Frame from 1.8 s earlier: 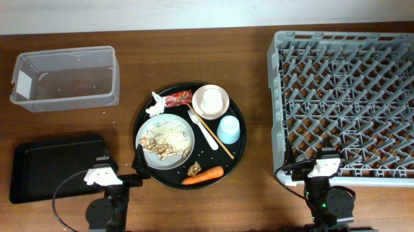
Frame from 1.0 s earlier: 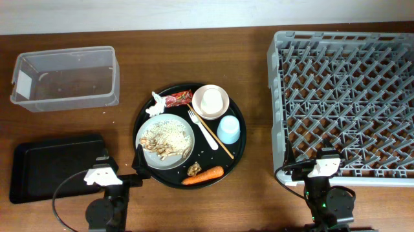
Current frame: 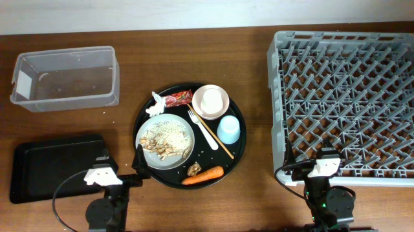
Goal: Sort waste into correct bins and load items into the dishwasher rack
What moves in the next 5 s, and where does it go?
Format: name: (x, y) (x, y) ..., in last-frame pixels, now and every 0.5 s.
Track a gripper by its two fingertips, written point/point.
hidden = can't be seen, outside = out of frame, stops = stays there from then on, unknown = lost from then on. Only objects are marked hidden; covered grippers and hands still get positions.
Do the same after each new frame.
robot's left gripper: (107, 149)/(139, 145) (132, 143)/(157, 150) (139, 135)/(166, 144) (177, 130)/(206, 134) (175, 136)/(203, 140) (186, 142)/(204, 146) (185, 140)/(200, 142) (186, 141)/(199, 142) (188, 142)/(197, 144) stops

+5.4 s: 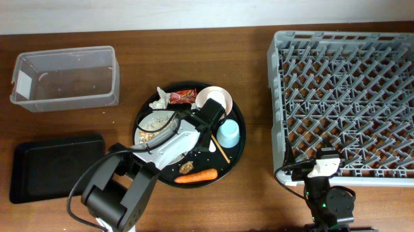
grey plate: (164, 138) (164, 137) (164, 132) (160, 128) (137, 128) (101, 140) (73, 147) (66, 149) (64, 148) (63, 146) (64, 144)
rice and food scraps: (164, 137) (163, 136) (164, 131) (159, 128) (134, 129) (103, 147) (77, 158) (67, 169) (65, 172) stops
robot's left gripper: (191, 142)/(191, 142) (190, 141)/(190, 141) (192, 137)/(192, 137) (187, 133)/(187, 133) (167, 128)/(167, 128) (130, 124)/(130, 124) (94, 122)/(94, 122) (73, 123)/(73, 123) (64, 128)/(64, 128) (57, 127)/(57, 127) (53, 127)/(53, 127)

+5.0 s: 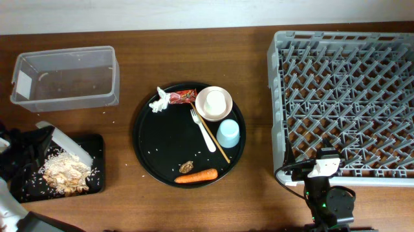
grey plate: (64, 144) (63, 137) (63, 139) (87, 128) (136, 130) (152, 131) (159, 132) (166, 133) stops
robot's left gripper: (53, 127)/(53, 127) (50, 125)/(50, 125) (53, 128)/(53, 128) (86, 114)/(86, 114) (158, 121)/(158, 121) (182, 121)/(182, 121) (182, 124)/(188, 124) (179, 121)/(184, 121) (167, 139)/(167, 139) (119, 137)/(124, 134) (178, 154)/(193, 156)

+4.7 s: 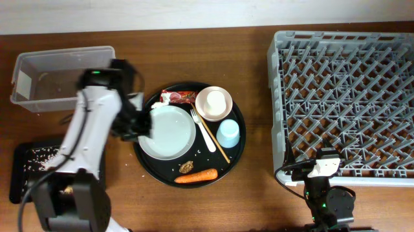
orange carrot: (197, 176) (197, 176) (197, 176) (197, 176) (197, 177) (197, 178) (197, 181) (205, 170) (195, 150) (127, 130) (61, 150)
crumpled white napkin: (161, 101) (161, 101) (161, 101) (161, 101) (162, 102) (160, 103) (154, 108) stops
robot's left gripper: (140, 140)/(152, 137) (189, 161)/(213, 170) (191, 165)/(210, 179) (202, 163)/(215, 179) (196, 166)/(208, 181) (201, 170)/(210, 182) (203, 173)/(208, 179) (211, 163)/(215, 169) (200, 138)/(206, 143) (122, 118)/(129, 117) (51, 147)/(55, 140)

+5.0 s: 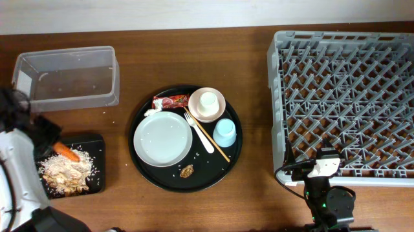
orange carrot: (61, 150) (59, 168) (64, 170) stops
robot's left gripper: (51, 147)/(55, 140) (48, 168)/(51, 161) (51, 171)/(55, 161) (64, 165)/(68, 155) (102, 139)/(118, 122) (158, 163)/(187, 155) (176, 176)/(203, 170) (175, 177)/(198, 171) (179, 174)/(197, 170) (180, 175)/(195, 172) (178, 171)/(192, 168)

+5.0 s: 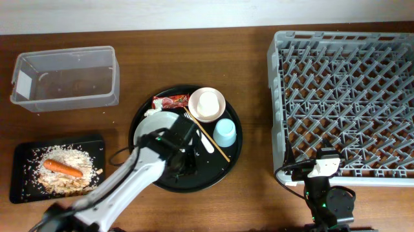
robot's left gripper: (178, 171)/(192, 168) (122, 154)/(133, 145) (70, 163)/(78, 149) (72, 160)/(85, 141) (140, 135)/(162, 128) (141, 96)/(169, 96) (145, 96)/(170, 97) (153, 100)/(164, 100) (155, 101)/(161, 101) (157, 95)/(157, 95) (127, 56)/(127, 56)

